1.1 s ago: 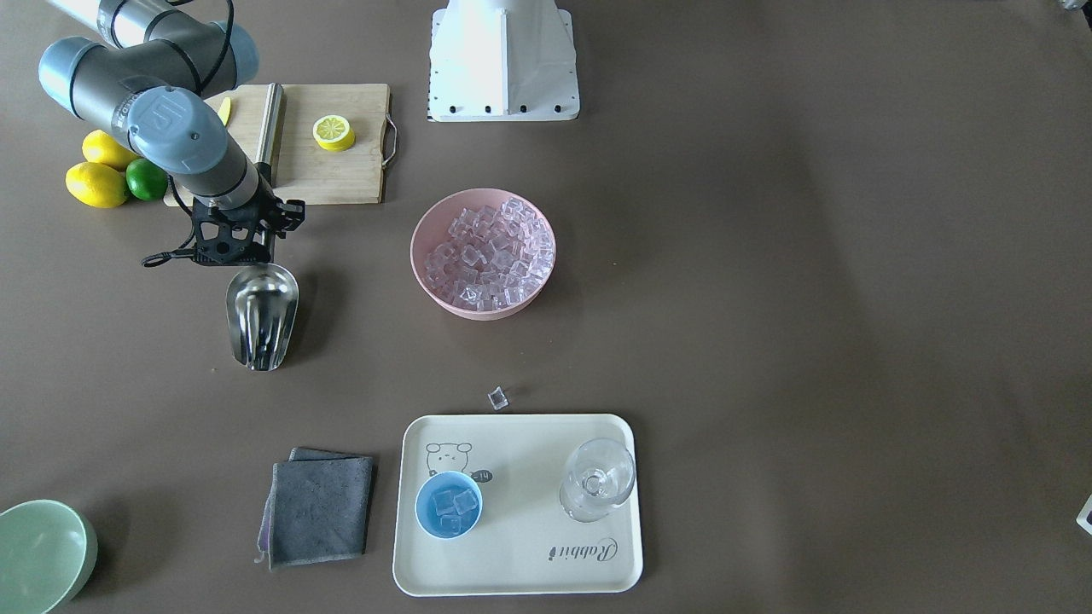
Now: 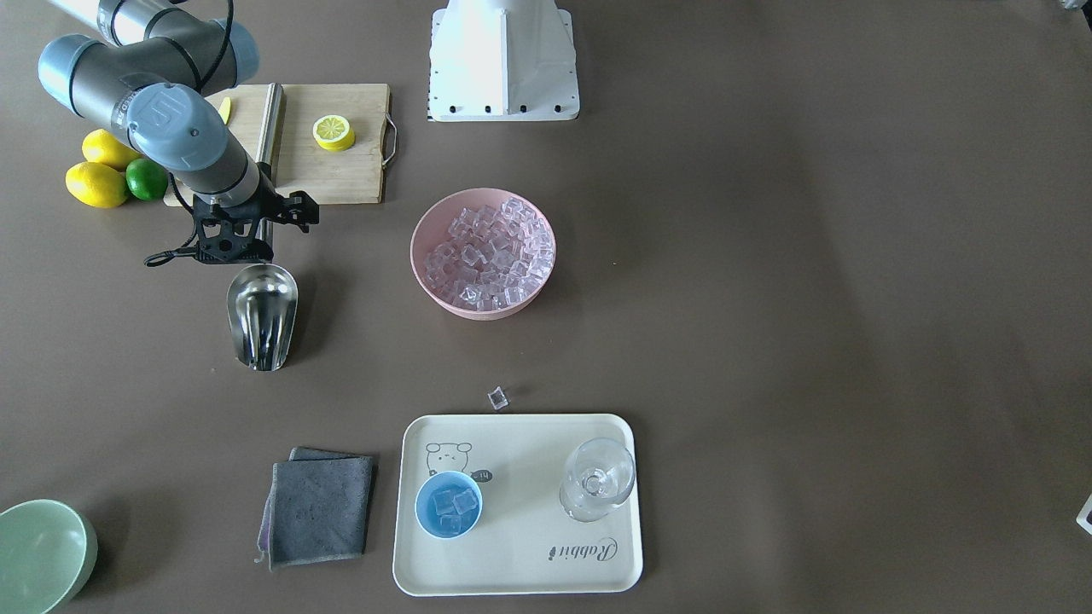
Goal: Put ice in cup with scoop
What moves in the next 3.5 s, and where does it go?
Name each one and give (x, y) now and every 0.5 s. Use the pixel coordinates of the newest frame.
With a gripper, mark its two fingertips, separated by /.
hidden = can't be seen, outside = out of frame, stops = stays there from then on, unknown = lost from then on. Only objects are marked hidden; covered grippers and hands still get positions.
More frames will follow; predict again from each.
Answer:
robot's right gripper: (304, 229)/(245, 231) (283, 230)/(221, 238) (180, 241)/(104, 243) outside outside outside stops

